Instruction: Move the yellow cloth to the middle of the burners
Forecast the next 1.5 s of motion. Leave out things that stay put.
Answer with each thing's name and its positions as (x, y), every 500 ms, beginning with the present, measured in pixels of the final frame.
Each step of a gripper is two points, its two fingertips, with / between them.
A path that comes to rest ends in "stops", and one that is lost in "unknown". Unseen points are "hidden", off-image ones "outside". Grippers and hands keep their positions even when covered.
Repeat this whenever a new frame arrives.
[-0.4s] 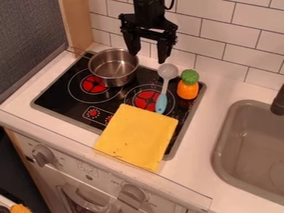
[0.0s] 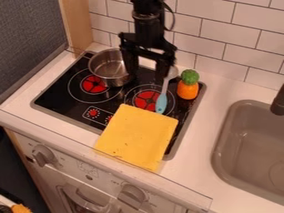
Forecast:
black robot gripper: (132, 75)/(159, 83) (130, 106)/(157, 123) (122, 118)/(150, 135) (116, 122)/(144, 136)

